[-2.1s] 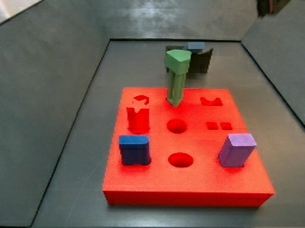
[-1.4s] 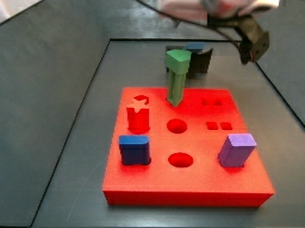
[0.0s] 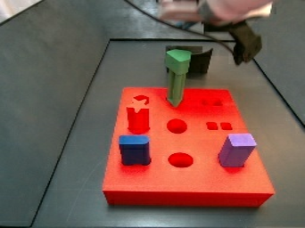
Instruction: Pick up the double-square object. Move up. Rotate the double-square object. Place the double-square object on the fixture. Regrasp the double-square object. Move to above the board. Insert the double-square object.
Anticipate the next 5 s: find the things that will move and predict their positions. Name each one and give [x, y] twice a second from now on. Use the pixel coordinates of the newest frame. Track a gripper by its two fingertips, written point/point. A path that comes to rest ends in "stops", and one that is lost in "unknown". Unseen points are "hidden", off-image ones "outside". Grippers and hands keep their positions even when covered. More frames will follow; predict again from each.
gray-blue double-square peg: [186, 19] hidden hidden hidden hidden [145, 1] [152, 3] [162, 7] [171, 18] [184, 35] [202, 40]
gripper: [200, 24]/[186, 24] outside outside outside outside outside outside outside outside [204, 10]/[172, 7] [228, 22]/[197, 23]

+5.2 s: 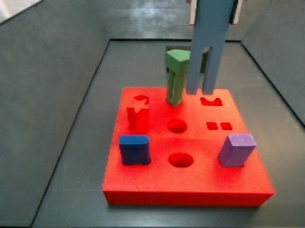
gray-blue double-square peg: [209, 42] [203, 43] [209, 58] [219, 57] [221, 59] [220, 65] [221, 75] [228, 81] [226, 85] [226, 88] [235, 87]
gripper: [228, 24]/[197, 25] [223, 29]/[193, 29] [227, 47]/[197, 47] [237, 45]/[208, 45] [236, 50]/[208, 50] [232, 62]/[206, 61] [236, 65]/[210, 65] [244, 74]/[218, 74] [243, 79]/[217, 77] [243, 83]/[216, 80] [255, 80]/[228, 79]

